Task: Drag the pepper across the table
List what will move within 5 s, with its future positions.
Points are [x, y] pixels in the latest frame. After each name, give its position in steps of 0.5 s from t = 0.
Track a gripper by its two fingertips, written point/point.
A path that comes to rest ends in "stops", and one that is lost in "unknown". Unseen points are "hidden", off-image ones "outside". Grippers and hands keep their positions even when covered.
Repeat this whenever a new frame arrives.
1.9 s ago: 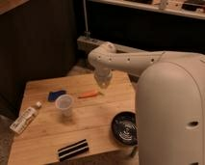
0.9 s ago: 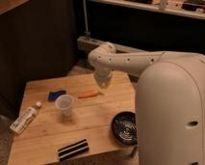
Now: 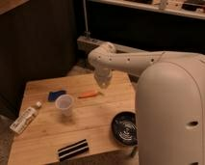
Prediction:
robot's right gripper: [102, 87]/[104, 86] [102, 86]/[104, 86] [101, 79]/[103, 79] [96, 77]/[102, 76] [91, 82]/[107, 77] [91, 85]/[106, 76] [91, 86]/[102, 74] [92, 88]/[98, 74] [94, 91]/[93, 74] [92, 93]/[91, 76] [93, 95]/[90, 78]

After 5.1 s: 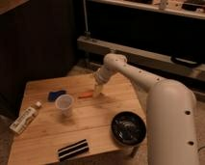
robot's right gripper: [93, 95]/[90, 79] [92, 97]/[88, 81] [93, 98]/[89, 82] [96, 99]/[92, 82] [96, 100]/[92, 84] [93, 97]/[91, 87] [93, 97]/[90, 88] [93, 98]/[90, 88] [93, 98]/[90, 88] [92, 96]/[91, 90] [93, 96]/[91, 91]

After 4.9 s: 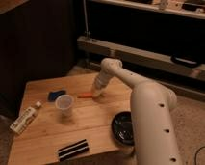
orange pepper: [90, 95] [90, 97] [89, 99] [89, 105] [89, 109] [89, 112] [91, 117] [91, 119] [93, 124] [93, 131] [94, 134]
robot's right gripper: [93, 96]/[91, 90] [93, 99]/[91, 93] [92, 101]/[91, 96] [92, 107]/[90, 101] [92, 110]/[90, 104] [94, 114]/[92, 108] [95, 117]/[93, 111] [96, 121]/[94, 114] [97, 125]/[96, 119] [98, 133]/[97, 126] [99, 136]/[98, 129]

